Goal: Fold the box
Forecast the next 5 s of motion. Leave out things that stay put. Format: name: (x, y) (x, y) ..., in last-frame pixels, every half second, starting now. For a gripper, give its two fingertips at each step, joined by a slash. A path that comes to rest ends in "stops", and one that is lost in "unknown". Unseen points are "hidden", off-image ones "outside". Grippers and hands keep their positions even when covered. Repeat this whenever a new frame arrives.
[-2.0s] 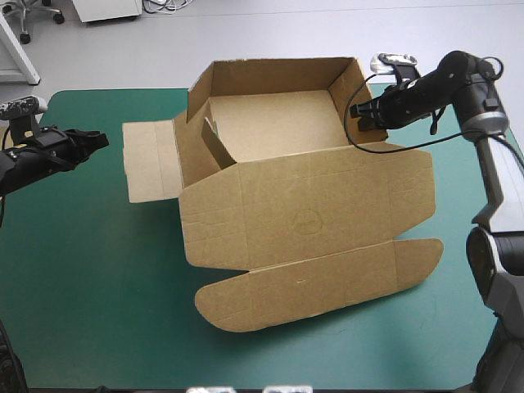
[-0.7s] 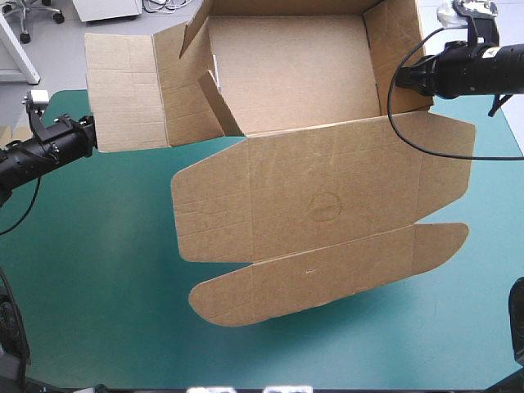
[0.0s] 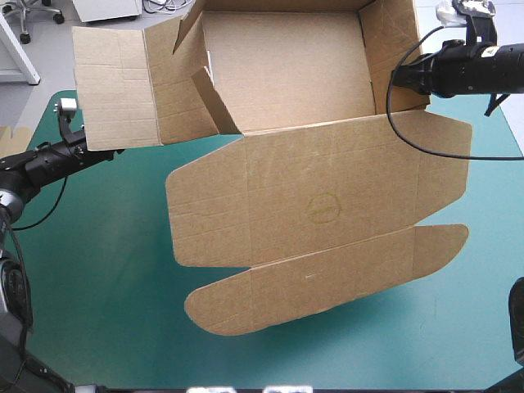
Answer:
brown cardboard box: (287, 148) (287, 148) (285, 148) (297, 167) (310, 182) (313, 191) (309, 192) (309, 194) (309, 197) stops
left gripper: (152, 129)/(150, 124) (187, 117)/(185, 113) (193, 109)/(191, 104) (193, 102)/(192, 96) (203, 99)/(201, 92) (218, 110)/(217, 103) (226, 111)/(225, 103) (222, 115)/(220, 108) (215, 120)/(213, 113) (220, 124)/(214, 115) (225, 129)/(215, 116)
right gripper: (382, 75)/(391, 75) (382, 75)/(391, 75) (382, 76)/(390, 76) (374, 94)/(382, 94) (368, 103)/(376, 102) (363, 108)/(372, 107) (357, 114)/(365, 112) (353, 117)/(361, 115) (350, 120)/(359, 117) (350, 122)/(358, 119) (349, 124)/(357, 122)

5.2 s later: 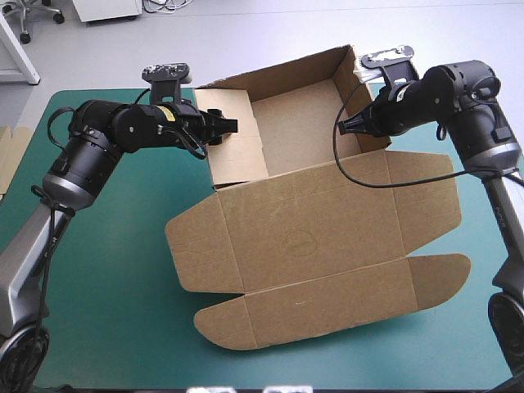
brown cardboard box: (311, 200) (310, 204) (312, 202) (311, 202) (300, 209) (280, 219) (277, 225) (276, 237) (273, 246) (273, 249) (272, 251)
left gripper: (227, 131)/(215, 117) (230, 137)/(209, 133) (220, 142)/(208, 142) (219, 142)/(208, 142) (214, 143)/(203, 144) (205, 147)/(195, 148) (207, 151)/(197, 152) (208, 159)/(200, 160) (208, 167)/(200, 168) (208, 170)/(200, 171) (209, 173)/(201, 174)
right gripper: (349, 125)/(357, 123) (344, 127)/(352, 124) (347, 127)/(355, 124) (349, 127)/(357, 124) (342, 134)/(350, 132) (328, 146)/(336, 144) (325, 151)/(333, 149) (322, 159)/(330, 158) (319, 169)/(327, 167) (318, 171)/(326, 170) (316, 173)/(324, 172)

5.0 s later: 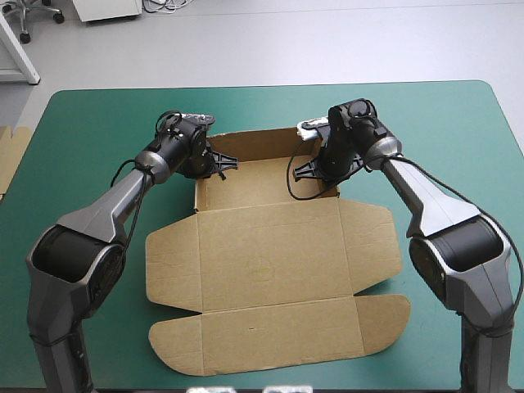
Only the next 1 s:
brown cardboard box: (272, 251) (279, 248) (285, 245)
right gripper: (316, 174)/(324, 172) (312, 167)/(323, 164) (308, 161)/(322, 157)

